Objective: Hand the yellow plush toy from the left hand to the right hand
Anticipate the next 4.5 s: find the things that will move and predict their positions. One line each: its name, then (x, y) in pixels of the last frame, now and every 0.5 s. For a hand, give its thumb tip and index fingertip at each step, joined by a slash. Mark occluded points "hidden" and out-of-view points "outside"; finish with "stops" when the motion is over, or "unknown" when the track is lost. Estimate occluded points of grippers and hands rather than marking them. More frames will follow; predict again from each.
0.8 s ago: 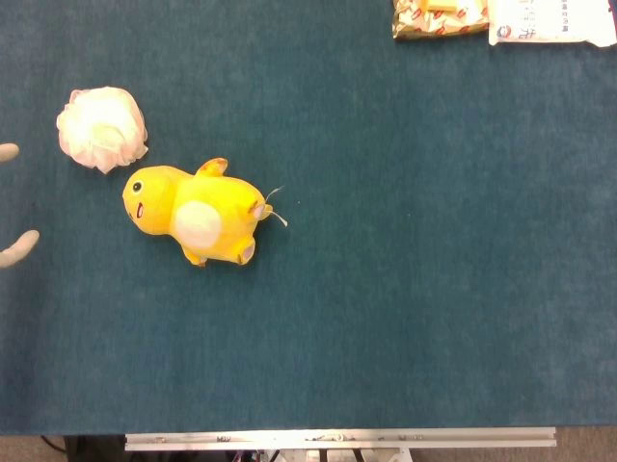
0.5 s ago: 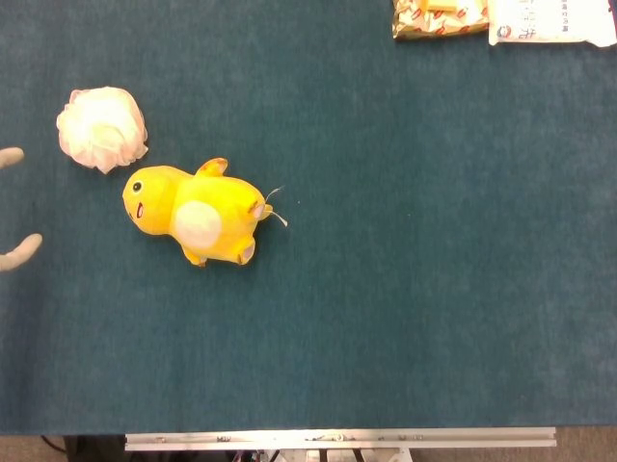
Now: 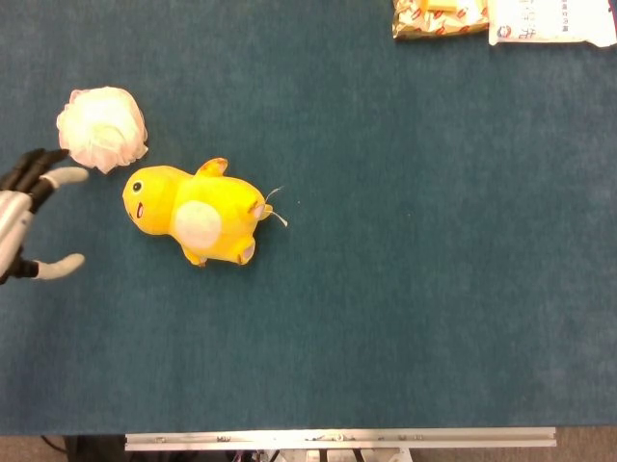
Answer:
yellow plush toy: (197, 211) (197, 211) (198, 212) (207, 218) (213, 210) (229, 193) (262, 184) (290, 195) (290, 199) (307, 195)
left robot hand: (82, 258)/(86, 174) (115, 244)/(127, 160) (136, 245)/(147, 170) (167, 240)/(167, 184) (174, 223)/(166, 174) (185, 204)/(172, 157) (216, 198)/(199, 149) (244, 209)/(228, 160) (243, 215)/(228, 165) (228, 229)/(223, 142)
right robot hand: outside outside outside outside outside (540, 190)/(537, 89) (426, 225)/(407, 113) (361, 240)/(330, 127) (347, 231)/(301, 123) (361, 224)/(321, 151)

